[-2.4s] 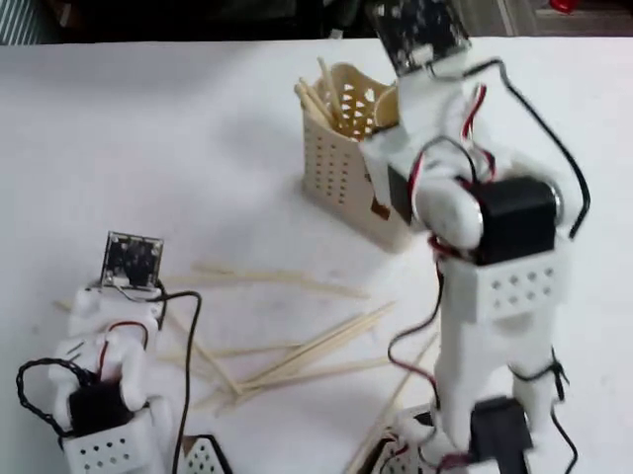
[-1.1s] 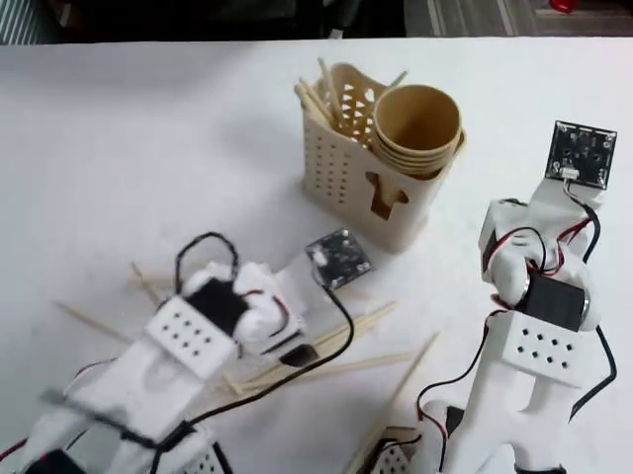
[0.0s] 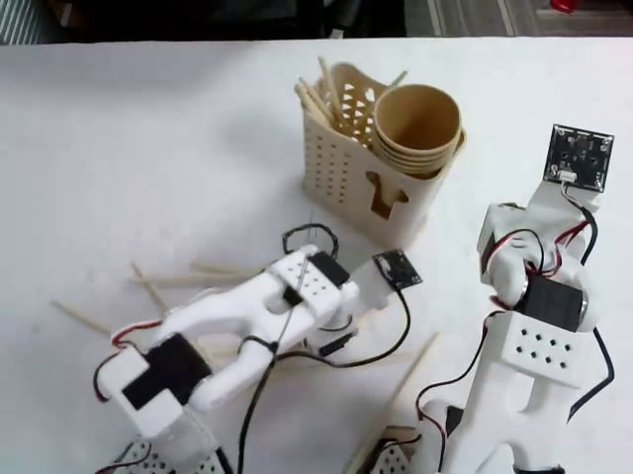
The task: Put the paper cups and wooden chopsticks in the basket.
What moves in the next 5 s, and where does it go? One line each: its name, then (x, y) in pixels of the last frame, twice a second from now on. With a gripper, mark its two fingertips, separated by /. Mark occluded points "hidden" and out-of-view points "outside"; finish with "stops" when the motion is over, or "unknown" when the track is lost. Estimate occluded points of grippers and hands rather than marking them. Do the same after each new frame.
wooden chopstick: (313, 346) (303, 313) (293, 280) (301, 205) (320, 122) (326, 119) (332, 116) (335, 119) (334, 124) stops
wooden chopstick: (299, 356) (292, 342) (285, 327) (275, 259) (311, 284) (311, 281) stops
left gripper: (324, 338)/(329, 348) (310, 307)/(315, 316) (295, 277)/(300, 284) (292, 210)/(298, 217) (311, 133)/(321, 140) (320, 115)/(341, 117) (330, 97)/(362, 95) (323, 115)/(356, 124) (292, 194)/(311, 227) (276, 255)/(279, 294) (275, 265)/(277, 298)

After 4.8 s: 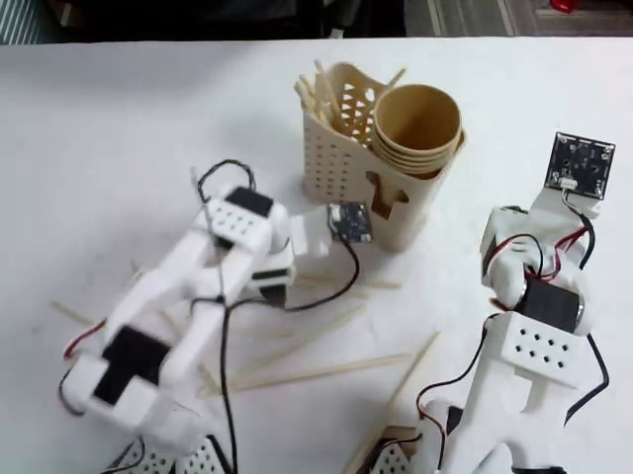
wooden chopstick: (311, 276) (313, 277) (302, 276) (289, 252) (275, 196) (326, 87) (300, 51) hidden hidden (374, 126) (374, 128)
wooden chopstick: (281, 280) (281, 280) (273, 278) (255, 261) (235, 217) (267, 148) (277, 99) hidden hidden (370, 132) (370, 132)
wooden chopstick: (217, 278) (217, 278) (208, 282) (174, 278) (140, 251) (143, 275) (148, 276) (139, 253) stops
left gripper: (274, 267)/(276, 304) (276, 262)/(278, 288) (274, 270)/(275, 284) (254, 258)/(255, 268) (226, 223)/(228, 233) (276, 140)/(282, 148) (300, 69)/(311, 76) (352, 41)/(363, 48) (368, 58)/(382, 64) (340, 61)/(371, 64) (247, 64)/(283, 76)

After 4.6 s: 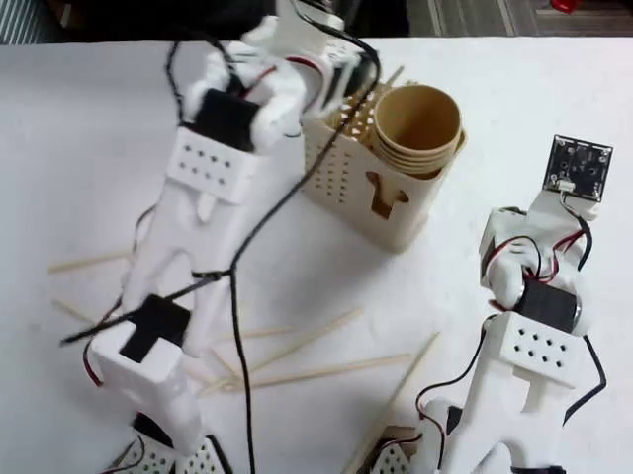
wooden chopstick: (204, 343) (204, 343) (204, 343) (204, 343) (204, 343) (193, 330) (182, 307) hidden hidden hidden hidden
wooden chopstick: (185, 321) (185, 321) (185, 321) (185, 321) (183, 317) (183, 314) (182, 305) hidden hidden hidden hidden
left gripper: (334, 61)/(369, 64) (226, 64)/(262, 79) (181, 154)/(200, 186) (168, 253)/(175, 294) (189, 306)/(192, 342) (196, 312)/(199, 333) (197, 300)/(199, 311) (232, 241)/(236, 251) (292, 155)/(299, 163) (352, 69)/(362, 76) (290, 83)/(314, 87)
right gripper: (497, 234)/(514, 232) (496, 234)/(513, 232) (495, 235)/(513, 233) (494, 235)/(512, 233) (494, 235)/(511, 233) (494, 235)/(511, 233) (494, 235)/(511, 233) (494, 235)/(511, 233) (494, 235)/(511, 233) (494, 235)/(511, 233) (467, 241)/(487, 235)

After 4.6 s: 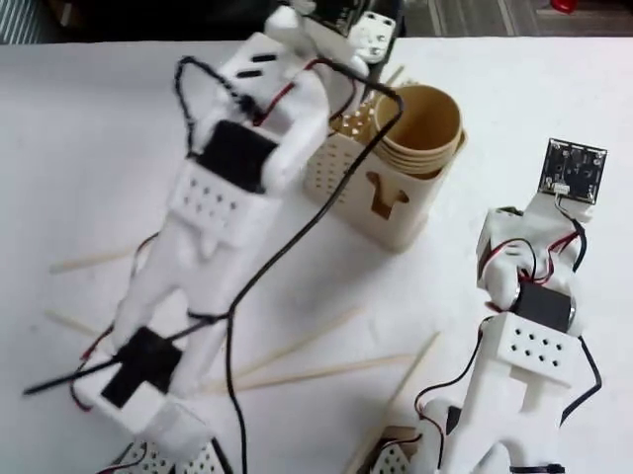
wooden chopstick: (280, 352) (280, 352) (280, 352) (280, 352) (280, 352) (280, 352) (280, 352) (281, 353) (288, 358) (301, 368) (303, 370)
wooden chopstick: (129, 349) (129, 349) (129, 349) (129, 349) (129, 349) (129, 349) (129, 349) (128, 346) (124, 334) stops
left gripper: (364, 51)/(375, 58) (272, 91)/(298, 95) (179, 130)/(222, 131) (87, 170)/(145, 168) (89, 232)/(127, 227) (92, 282)/(113, 274) stops
right gripper: (494, 235)/(511, 233) (461, 243)/(481, 236) (428, 251)/(450, 239) (396, 259)/(419, 242) (337, 328)/(352, 303) (289, 384)/(297, 353) (281, 388)/(287, 356) (277, 381)/(281, 353) (281, 366)/(283, 354) (298, 370)/(303, 348) (309, 393)/(315, 360)

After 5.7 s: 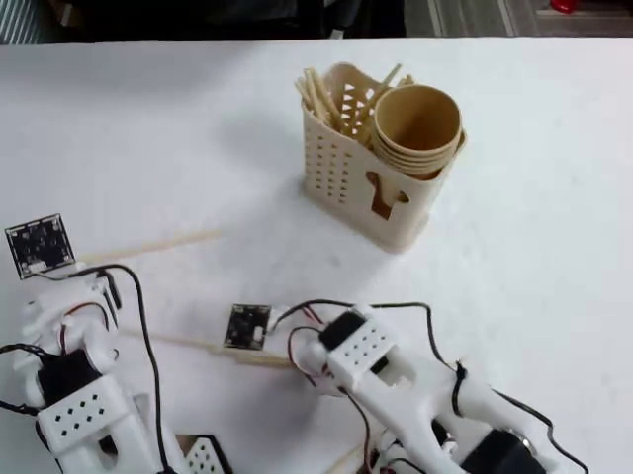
wooden chopstick: (302, 361) (299, 364) (299, 362) (299, 355) (298, 334) (293, 292) (276, 184) (274, 79) (319, 44) (328, 49) hidden
wooden chopstick: (329, 369) (328, 373) (328, 371) (328, 364) (329, 346) (329, 313) (316, 224) (299, 127) (328, 76) (334, 71) hidden
right gripper: (318, 375)/(322, 358) (310, 365)/(320, 342) (312, 378)/(318, 353) (312, 368)/(315, 352) (315, 348)/(319, 336) (313, 312)/(318, 302) (300, 217)/(309, 207) (276, 105)/(289, 98) (308, 46)/(323, 42) (321, 59)/(347, 54) (319, 148)/(352, 134)

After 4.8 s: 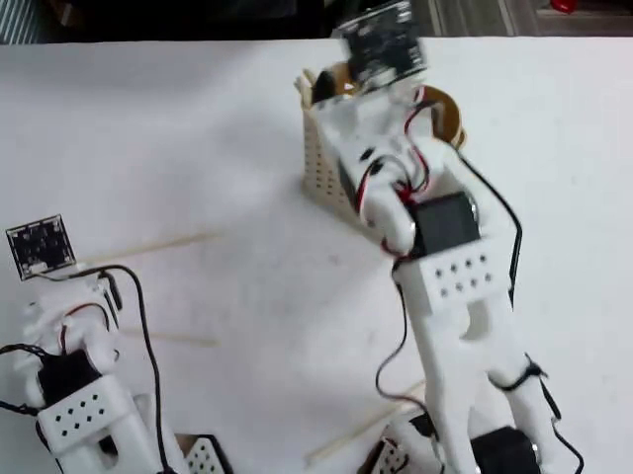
wooden chopstick: (386, 409) (386, 409) (386, 409) (386, 409) (386, 409) (386, 409) (386, 409) (386, 409) (387, 407) (373, 381) (355, 373)
left gripper: (92, 286)/(112, 278) (83, 283)/(103, 279) (116, 294)/(133, 296) (159, 309)/(174, 318) (203, 324)/(215, 339) (257, 355)/(266, 382) (308, 383)/(316, 417) (348, 401)/(357, 432) (357, 405)/(366, 432) (355, 385)/(360, 399) (344, 376)/(348, 387)
right gripper: (322, 75)/(362, 67) (314, 231)/(341, 210) (339, 264)/(362, 243) (372, 267)/(394, 249) (405, 269)/(425, 255) (490, 260)/(508, 255) (554, 257)/(571, 258) (572, 263)/(589, 265) stops

